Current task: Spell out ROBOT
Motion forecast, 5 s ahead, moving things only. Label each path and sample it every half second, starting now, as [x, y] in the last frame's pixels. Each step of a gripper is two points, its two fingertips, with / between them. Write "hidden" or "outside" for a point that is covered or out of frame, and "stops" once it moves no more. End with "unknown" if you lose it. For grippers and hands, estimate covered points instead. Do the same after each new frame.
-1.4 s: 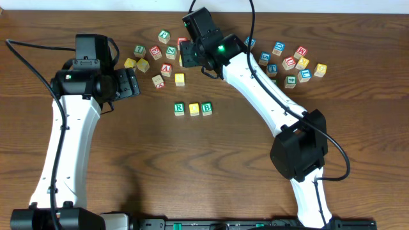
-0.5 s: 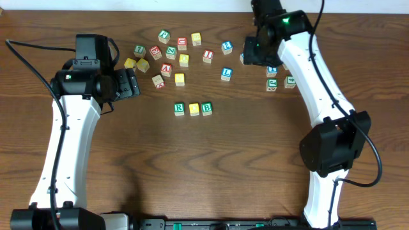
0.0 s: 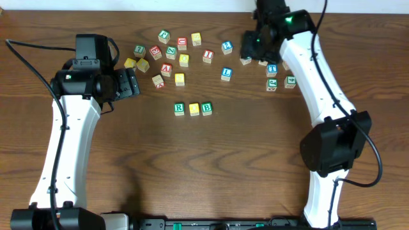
yellow O block: [184, 60] [184, 60] [184, 60] [184, 60] hidden hidden hidden [221, 75] [222, 96] [222, 105] [221, 106]
robot's right gripper: [240, 51]/[257, 53] [183, 33]/[203, 31] [180, 50]/[197, 48] [172, 55]/[189, 53] [175, 54]/[191, 53] [180, 56]/[188, 56] [191, 58]/[197, 57] [216, 62]/[222, 61] [219, 94]/[224, 93] [218, 102]/[224, 101] [216, 102]/[222, 101]

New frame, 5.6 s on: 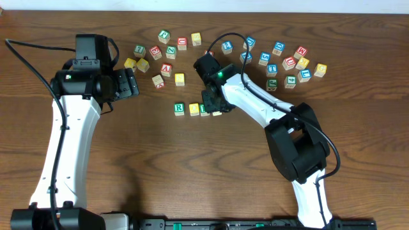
robot's right gripper: [212, 106]/[224, 104] [216, 108]/[222, 107] [213, 107]/[223, 105] [215, 97]/[225, 95] [226, 64]/[243, 64] [245, 47]/[262, 48] [268, 55]/[285, 58] [268, 60]/[282, 61] [266, 69]/[277, 69] [268, 69]/[276, 69] [271, 62]/[276, 62]

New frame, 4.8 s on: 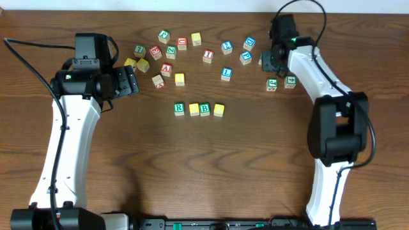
robot's left gripper: [100, 88]/[130, 81] [100, 88]/[130, 81] [100, 88]/[130, 81] [100, 88]/[130, 81] [100, 88]/[130, 81] [100, 89]/[130, 82] [100, 89]/[130, 82] [100, 90]/[130, 83] [100, 90]/[130, 83] [101, 90]/[130, 83] [133, 92]/[135, 91]
robot's right gripper: [271, 63]/[276, 63] [244, 86]/[250, 86] [230, 107]/[235, 107] [225, 108]/[235, 108] [222, 107]/[232, 107] [222, 107]/[232, 107] [226, 105]/[235, 105] [244, 102]/[249, 102] [237, 109]/[242, 109] [229, 107]/[234, 107] [234, 105]/[244, 105]

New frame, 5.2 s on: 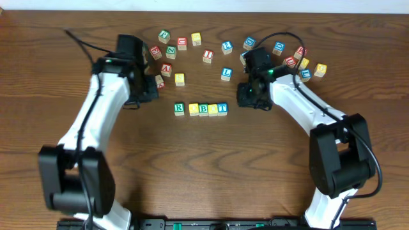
green R block: [179, 109] [179, 109] [180, 109] [183, 110] [187, 110] [193, 111] stops
yellow O block: [194, 109] [194, 109] [194, 109] [194, 109] [197, 110] [203, 110] stops
green B block: [203, 110] [203, 110] [203, 110] [203, 110] [207, 110] [212, 111] stops
yellow O block: [213, 110] [213, 110] [213, 110] [213, 110] [216, 110] [222, 111] stops
blue T block: [222, 109] [222, 109] [222, 109] [222, 109] [226, 110] [231, 110] stops
robot's left gripper: [145, 96]/[146, 96] [161, 100]/[162, 100] [171, 102]/[172, 102] [175, 103]/[176, 104] [179, 105]/[180, 105] [187, 105]/[188, 105] [187, 104]/[188, 104] [187, 104]/[188, 104] [148, 80]/[149, 80] [121, 79]/[122, 78] [121, 79]/[122, 79]
robot's right gripper: [240, 101]/[250, 102] [241, 100]/[252, 101] [241, 100]/[252, 101] [241, 100]/[252, 102] [241, 100]/[253, 102] [242, 101]/[253, 102] [242, 101]/[252, 102] [237, 92]/[245, 93] [211, 79]/[216, 79] [203, 91]/[203, 91] [199, 99]/[199, 99]

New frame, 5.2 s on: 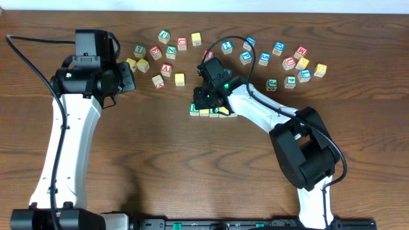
robot's left gripper: [121, 79]/[122, 79] [121, 80]/[122, 79] [121, 80]/[122, 80] [121, 80]/[122, 80] [123, 82]/[124, 82] [152, 85]/[153, 85] [183, 87]/[184, 87] [191, 91]/[192, 91] [191, 96]/[192, 96] [189, 102]/[190, 102] [188, 100]/[189, 101]
robot's right gripper: [199, 100]/[199, 100] [200, 102]/[200, 102] [210, 94]/[210, 94] [221, 98]/[221, 98] [244, 92]/[244, 92] [247, 102]/[249, 102] stops

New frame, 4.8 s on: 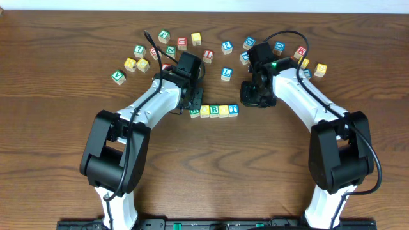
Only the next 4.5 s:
robot's left gripper: [190, 101]/[191, 101] [184, 102]/[185, 102] [184, 102]/[185, 102] [183, 104]/[184, 104] [186, 105]/[187, 105] [187, 105]/[188, 105] [187, 109]/[188, 109] [157, 83]/[163, 83] [105, 84]/[143, 78] [103, 85]/[142, 80]
robot's right gripper: [246, 102]/[251, 103] [246, 102]/[251, 102] [246, 102]/[251, 102] [246, 102]/[251, 103] [246, 102]/[251, 103] [246, 102]/[251, 103] [246, 102]/[251, 103] [245, 97]/[254, 98] [256, 80]/[280, 80] [276, 75]/[313, 75]

